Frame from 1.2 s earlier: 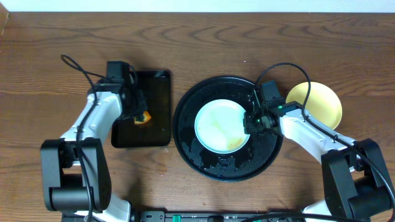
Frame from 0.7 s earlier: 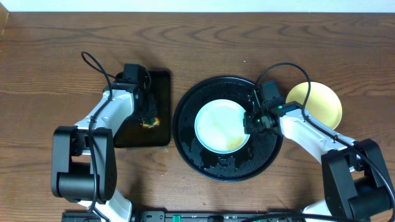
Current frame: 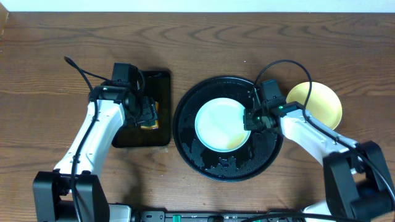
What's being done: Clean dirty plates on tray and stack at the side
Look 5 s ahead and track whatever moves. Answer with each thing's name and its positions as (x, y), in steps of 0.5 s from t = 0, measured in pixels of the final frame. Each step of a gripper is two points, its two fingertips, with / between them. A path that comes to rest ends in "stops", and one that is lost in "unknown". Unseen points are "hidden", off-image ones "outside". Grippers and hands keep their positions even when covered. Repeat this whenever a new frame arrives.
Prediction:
pale green plate: (223, 125) (237, 106) (247, 98) (258, 90) (300, 99) (315, 106) stops
robot's left gripper: (130, 119)/(152, 114) (132, 119)/(154, 114) (133, 119)/(154, 113) (133, 119)/(154, 113) (133, 119)/(154, 113) (132, 119)/(155, 113) (135, 122)/(161, 121) (125, 134)/(153, 132) (119, 136)/(149, 136) stops
robot's right gripper: (249, 119)/(249, 119) (270, 97)/(270, 97) (261, 88)/(261, 88) (286, 85)/(286, 85) (348, 98)/(348, 98) (332, 103)/(344, 108) (282, 117)/(309, 122) (294, 123)/(328, 126) (299, 133)/(335, 135) (298, 142)/(333, 145) (294, 125)/(331, 123)

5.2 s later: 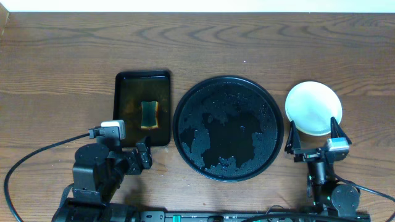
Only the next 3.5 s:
robot's left gripper: (119, 136)/(149, 136) (119, 137)/(149, 136) (119, 137)/(149, 136) (105, 148)/(134, 143) (105, 127)/(134, 124) stops
robot's right gripper: (292, 122)/(329, 119) (286, 128)/(320, 125) stops

